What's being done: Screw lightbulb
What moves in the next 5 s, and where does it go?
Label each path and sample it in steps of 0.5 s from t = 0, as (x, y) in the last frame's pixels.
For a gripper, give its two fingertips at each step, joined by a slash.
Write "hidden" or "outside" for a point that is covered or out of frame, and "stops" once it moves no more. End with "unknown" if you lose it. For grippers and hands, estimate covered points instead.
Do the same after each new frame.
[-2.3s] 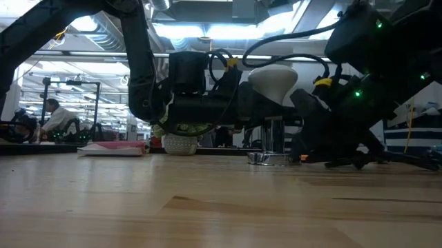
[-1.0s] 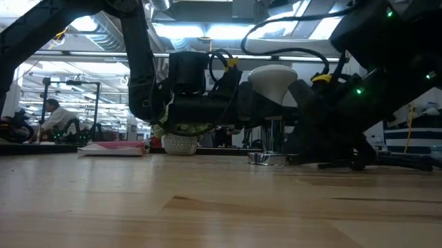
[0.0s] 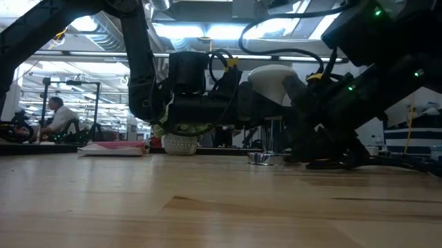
black power cord with plug: (366, 163) (368, 162) (370, 161) (370, 160) (371, 160) (372, 159) stops
robot's right gripper: (276, 139)/(291, 150) (282, 139)/(296, 148) (283, 131)/(298, 139) (283, 119)/(297, 130) (287, 146)/(301, 154) (292, 147)/(307, 153) (295, 146)/(310, 151) (299, 145)/(314, 149) (299, 140)/(314, 143) (300, 127)/(313, 132) (300, 124)/(314, 130)

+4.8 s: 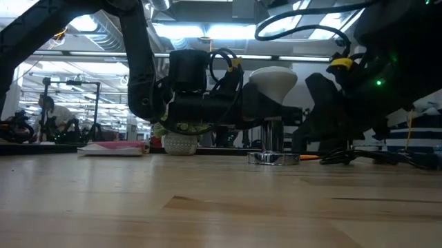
robot's left gripper: (280, 126)/(288, 122) (281, 120)/(291, 116) (277, 118)/(286, 113) (275, 120)/(285, 114) (273, 115)/(283, 110) (273, 110)/(283, 106) (272, 110)/(282, 103) (276, 107)/(286, 100) (274, 123)/(284, 118) (271, 139)/(281, 135) (267, 150)/(278, 147)

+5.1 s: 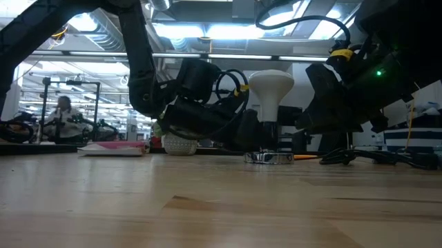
white lightbulb: (271, 92) (273, 90) (275, 88) (277, 87) (277, 87) (276, 88) (280, 86) (282, 86) (284, 85) stops
chrome lamp socket base: (269, 146) (271, 146) (274, 146) (275, 146) (275, 146) (275, 146) (279, 147) (281, 147) stops
robot's left gripper: (267, 150)/(278, 147) (270, 149)/(280, 147) (274, 138)/(284, 137) (273, 141)/(283, 139) (273, 141)/(283, 138) (271, 140)/(281, 137) (278, 134)/(288, 129) (282, 120)/(293, 114) (286, 101)/(296, 93) (286, 106)/(296, 99) (288, 105)/(294, 102)
robot's right gripper: (299, 116)/(312, 122) (297, 91)/(308, 98) (299, 63)/(309, 70) (300, 54)/(309, 61) (305, 65)/(314, 72) (307, 81)/(316, 86) (309, 112)/(319, 115) (310, 119)/(320, 121) (309, 118)/(320, 121) (306, 114)/(317, 117) (304, 115)/(315, 120)

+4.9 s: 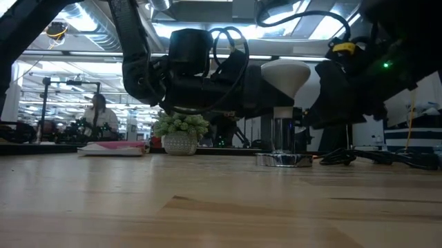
chrome lamp socket base: (284, 147) (283, 147) (282, 147) (282, 147) (280, 147) (274, 144) (266, 141) (266, 140) (266, 140) (267, 140) (271, 141)
black power cord with plug: (374, 157) (374, 157) (371, 157) (356, 157) (353, 157) (353, 157) (358, 158) (361, 157) (361, 157) (361, 157) (376, 161)
robot's right gripper: (305, 114)/(317, 117) (295, 140)/(306, 145) (297, 144)/(310, 149) (299, 143)/(313, 147) (299, 146)/(313, 149) (288, 144)/(302, 152) (281, 137)/(294, 149) (297, 115)/(308, 123) (330, 107)/(340, 104) (336, 138)/(342, 133) (347, 155)/(350, 155)

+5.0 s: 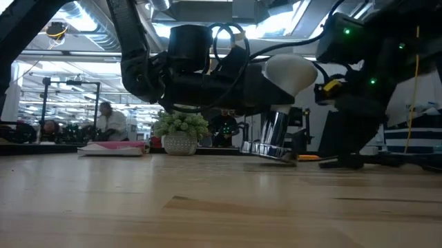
white lightbulb: (289, 79) (284, 80) (280, 81) (279, 80) (284, 78) (289, 76) (288, 75) (285, 76) (285, 87) stops
chrome lamp socket base: (271, 141) (270, 139) (268, 136) (266, 135) (266, 133) (265, 132) (267, 133) (264, 134) (265, 138) (283, 147) (283, 147)
black power cord with plug: (376, 161) (375, 162) (374, 163) (374, 165) (376, 168) (378, 171) (369, 171) (366, 168) (363, 165) (376, 164) (376, 164)
robot's left gripper: (288, 104)/(295, 100) (278, 106)/(286, 103) (269, 104)/(278, 101) (280, 99)/(289, 96) (288, 95)/(297, 90) (286, 95)/(296, 90) (284, 96)/(293, 93) (283, 98)/(292, 94) (280, 114)/(288, 110) (288, 119)/(297, 115) (286, 127)/(295, 123)
robot's right gripper: (347, 155)/(350, 155) (360, 140)/(362, 154) (327, 135)/(331, 150) (312, 85)/(318, 94) (313, 128)/(322, 128) (307, 158)/(316, 158) (267, 116)/(276, 130) (278, 96)/(286, 105) (302, 102)/(310, 106) (309, 146)/(318, 145) (326, 153)/(335, 151)

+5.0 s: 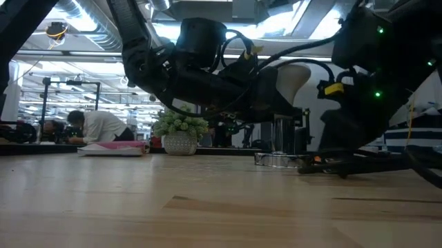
white lightbulb: (285, 84) (279, 83) (278, 82) (280, 82) (279, 82) (278, 82) (276, 80) (276, 71) (279, 54) (281, 38) (282, 28)
chrome lamp socket base: (283, 147) (278, 147) (275, 146) (275, 146) (275, 146) (269, 145) (264, 144) (271, 139) (280, 125) (282, 106) (283, 95)
black power cord with plug: (376, 164) (345, 169) (331, 171) (336, 171) (336, 171) (329, 171) (320, 172) (322, 170) (318, 166) (309, 161) (304, 158)
robot's left gripper: (286, 127)/(295, 123) (284, 128)/(293, 125) (283, 129)/(293, 126) (283, 129)/(293, 126) (284, 125)/(294, 122) (283, 124)/(293, 121) (284, 124)/(294, 120) (290, 112)/(299, 108) (304, 79)/(312, 70) (308, 46)/(312, 35) (304, 62)/(308, 53)
robot's right gripper: (326, 153)/(335, 151) (311, 150)/(320, 157) (283, 136)/(291, 146) (301, 101)/(309, 107) (318, 140)/(326, 141) (276, 152)/(286, 159) (258, 135)/(267, 147) (290, 99)/(297, 108) (317, 96)/(324, 98) (307, 102)/(313, 105) (310, 102)/(315, 111)

